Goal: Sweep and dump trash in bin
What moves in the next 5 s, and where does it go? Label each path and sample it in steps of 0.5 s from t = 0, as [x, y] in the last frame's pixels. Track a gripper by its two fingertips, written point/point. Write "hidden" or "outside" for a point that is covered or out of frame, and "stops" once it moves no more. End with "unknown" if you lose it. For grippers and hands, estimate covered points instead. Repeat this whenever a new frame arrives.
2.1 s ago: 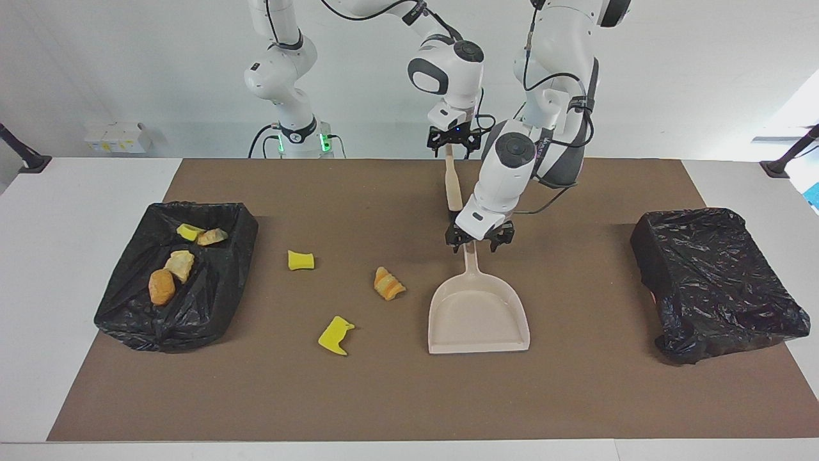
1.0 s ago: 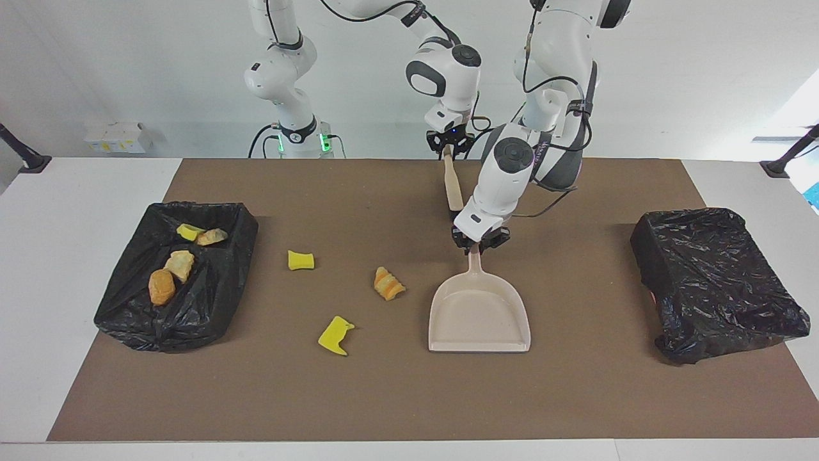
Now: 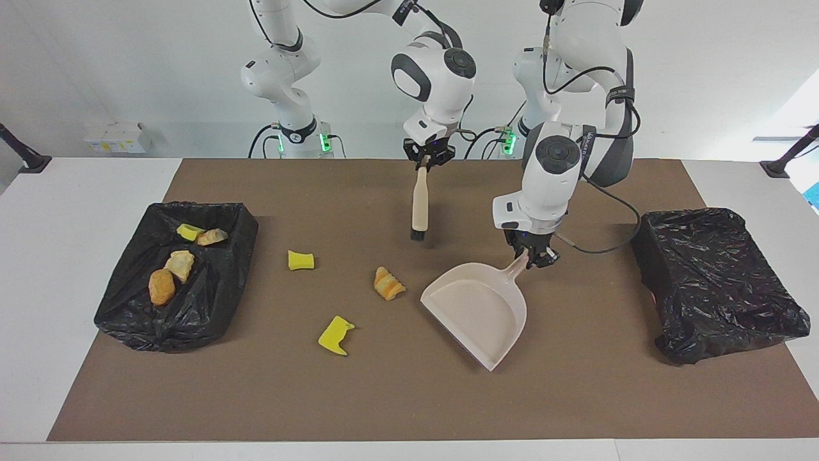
beige dustpan: [477, 307] [478, 296] [475, 287] [467, 281] stops
beige hand brush: [420, 202] [373, 220] [322, 243] [287, 266] [278, 247] [307, 247] [352, 252] [396, 253] [416, 246] [435, 240] [361, 273]
small yellow sponge piece: [301, 260] [301, 260] [301, 260] [301, 260] [294, 259] [321, 259] [368, 263] [410, 258] [435, 256] [459, 254] [457, 254]
croissant piece: [388, 283] [388, 283] [388, 283] [388, 283] [388, 283] [388, 283] [393, 283] [416, 283] [444, 278] [472, 273] [472, 273]
robot's right gripper: [418, 169]/[427, 171] [371, 178]/[381, 179] [325, 201]/[335, 203] [290, 225]/[300, 227] [289, 208]/[298, 211] [312, 212]/[321, 214] [353, 215]/[362, 217] [386, 218]/[395, 217] [418, 205]/[427, 202] [419, 204]/[428, 201] [362, 229]/[372, 227]

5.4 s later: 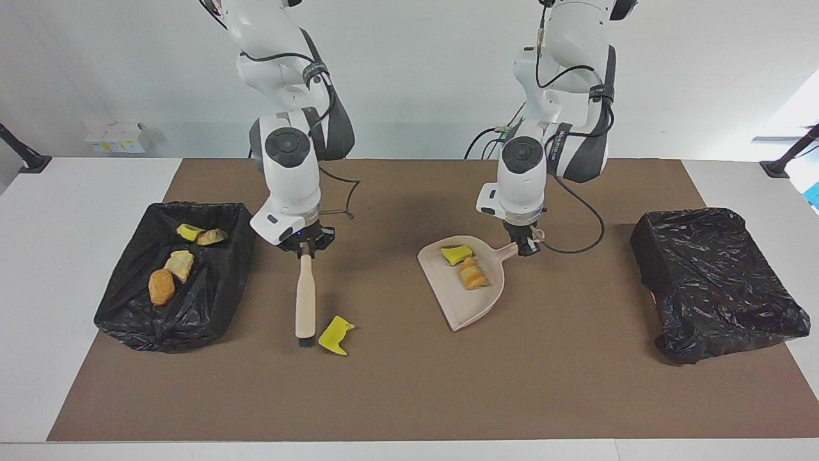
beige dustpan: [465, 278] [465, 278] [465, 278] [465, 278] [466, 276] [470, 275] [476, 274] [481, 275] [481, 275] [481, 275] [490, 275]
beige hand brush: [306, 297] [322, 319] [385, 311] [430, 284] [431, 273] [418, 264] [430, 258] [436, 245] [434, 219] [435, 193] [444, 178]
small yellow sponge piece: [456, 254] [456, 254] [456, 254] [463, 254] [464, 255] [468, 256] [474, 254] [481, 253] [485, 256] [488, 260] [499, 261]
L-shaped yellow sponge piece: [335, 334] [353, 325] [397, 299] [443, 273] [450, 269] [440, 266] [449, 261] [458, 254] [457, 252] [458, 252] [470, 251]
croissant piece: [472, 273] [472, 273] [472, 273] [479, 271] [481, 269] [485, 270] [490, 272] [492, 275] [493, 279] [494, 284] [504, 284]
robot's left gripper: [516, 245]/[523, 254] [516, 245]/[523, 254] [517, 245]/[523, 254] [517, 245]/[523, 254] [517, 245]/[523, 254] [525, 248]/[531, 258] [530, 251]/[535, 261] [534, 253]/[539, 263] [534, 253]/[539, 263] [535, 253]/[540, 263] [542, 255]/[546, 265]
robot's right gripper: [302, 256]/[312, 256] [292, 289]/[303, 287] [355, 275]/[365, 271] [418, 243]/[427, 239] [418, 238]/[427, 234] [393, 222]/[402, 218] [412, 222]/[421, 219] [423, 213]/[432, 211] [422, 181]/[430, 178] [421, 162]/[429, 160] [436, 143]/[445, 142]

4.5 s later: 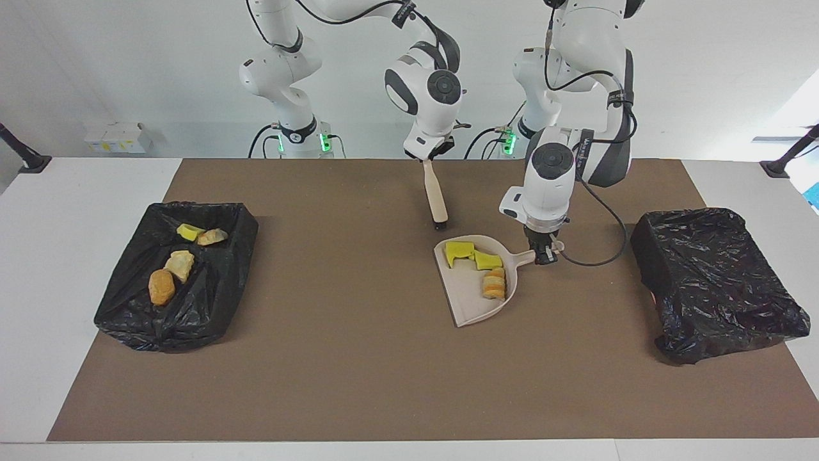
beige dustpan: [481, 275] [490, 275] [521, 274] [579, 267] [646, 257] [707, 248] [759, 245] [788, 250] [808, 252] [816, 241] [817, 230]
beige hand brush: [435, 193] [444, 179] [447, 178] [444, 186] [440, 194] stops
small yellow sponge piece: [488, 260] [499, 261] [532, 260] [589, 254] [653, 243] [713, 233] [763, 228] [785, 237] [789, 248] [791, 244] [795, 234]
L-shaped yellow sponge piece: [458, 252] [470, 251] [502, 248] [558, 239] [618, 228] [673, 222] [717, 221] [744, 227] [751, 237] [733, 257] [734, 262]
croissant piece: [494, 284] [504, 284] [535, 285] [594, 280] [662, 269] [727, 259] [779, 253] [757, 269] [734, 292] [743, 298] [743, 298]
robot's left gripper: [535, 253]/[540, 263] [541, 255]/[546, 264] [578, 260]/[582, 271] [645, 254]/[650, 265] [720, 237]/[727, 248] [778, 222]/[788, 232] outside outside outside outside outside
robot's right gripper: [421, 162]/[429, 161] [436, 143]/[444, 142] [438, 146]/[446, 146] [437, 158]/[445, 157] [432, 167]/[440, 167] [430, 174]/[439, 174] [425, 172]/[455, 173] [414, 181]/[447, 181] [353, 181]/[391, 176] [261, 196]/[304, 190] [192, 195]/[235, 197]

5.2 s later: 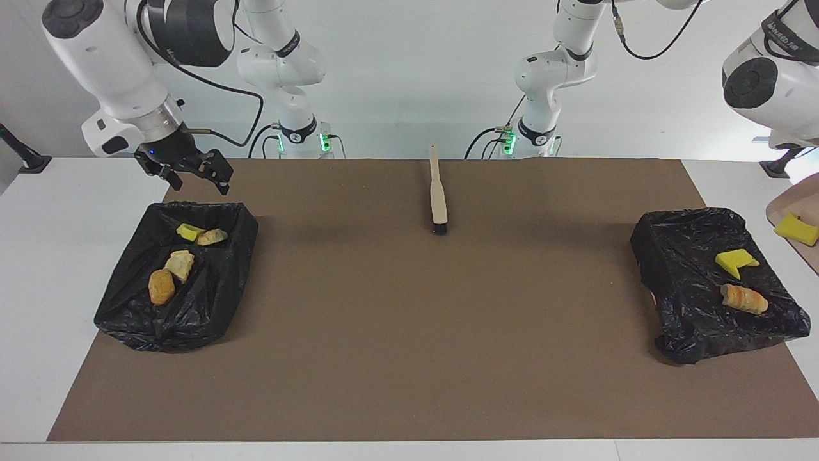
beige dustpan: [818, 225] [815, 218] [816, 210] [802, 216] [766, 227] [694, 236] [613, 248] [545, 263] [499, 278] [473, 294] [462, 308]
small yellow sponge piece: [797, 229] [764, 230] [741, 275] [740, 278] hidden [740, 278] stops
robot's left gripper: outside outside outside outside outside [770, 180]/[782, 190] [675, 194]/[686, 203] [573, 202]/[585, 207] [504, 218]/[516, 220] [472, 234]/[484, 236] [455, 247]/[467, 247]
robot's right gripper: [181, 187]/[224, 191] [192, 174]/[235, 178] stops

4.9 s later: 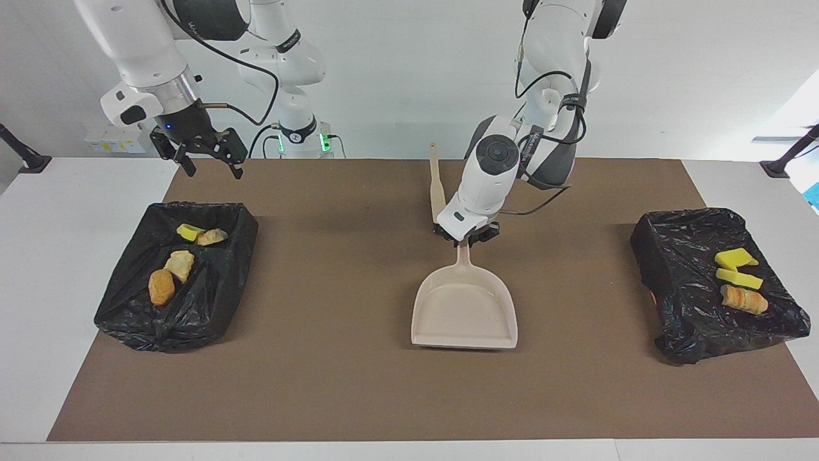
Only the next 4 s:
beige dustpan: [463, 306] [452, 320] stops
robot's left gripper: [457, 245]/[469, 246] [441, 261]/[452, 261] [433, 265]/[460, 265] [466, 266]/[503, 263] [548, 243]/[588, 243] [599, 187]/[643, 187] [608, 146]/[653, 147] [609, 161]/[654, 162] [613, 163]/[658, 163]

